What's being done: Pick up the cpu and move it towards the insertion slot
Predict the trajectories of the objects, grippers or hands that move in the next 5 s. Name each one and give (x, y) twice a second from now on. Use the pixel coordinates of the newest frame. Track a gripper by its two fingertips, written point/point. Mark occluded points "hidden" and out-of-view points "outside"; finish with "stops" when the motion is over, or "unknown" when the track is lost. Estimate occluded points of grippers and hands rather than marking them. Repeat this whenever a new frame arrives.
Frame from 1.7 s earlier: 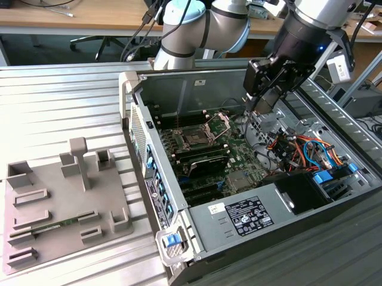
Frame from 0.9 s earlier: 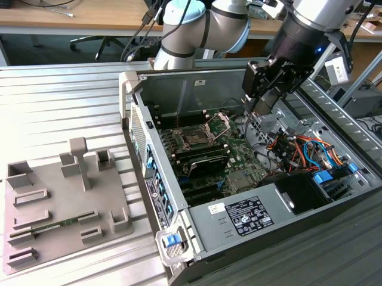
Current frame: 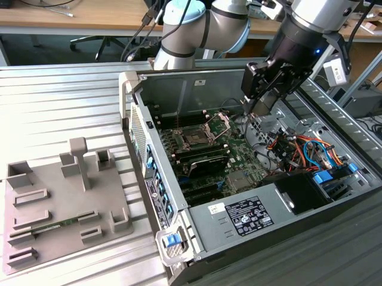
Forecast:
square CPU chip: (254, 111) (253, 112) (251, 112) (249, 113) (248, 113) (247, 113) (245, 111) (243, 110) (241, 108) stops
black two-finger gripper: (248, 107)/(260, 114) (247, 107)/(259, 115) (245, 108)/(256, 115) (244, 108)/(255, 116) (243, 108)/(254, 116) (242, 108)/(253, 116) (240, 107)/(251, 114) (237, 105)/(249, 113) (235, 104)/(247, 111) stops

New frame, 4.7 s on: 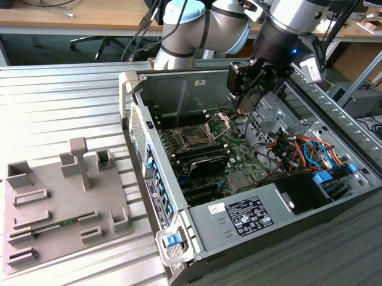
square CPU chip: (239, 108) (238, 107) (236, 106) (235, 105) (233, 104) (232, 103) (230, 102) (230, 101) (228, 100) stops
black two-finger gripper: (234, 103)/(245, 111) (233, 102)/(244, 110) (231, 101)/(242, 109) (229, 100)/(241, 108) (228, 99)/(239, 107) (227, 98)/(238, 106) (226, 97)/(236, 105) (225, 96)/(236, 104) (224, 95)/(234, 103) stops

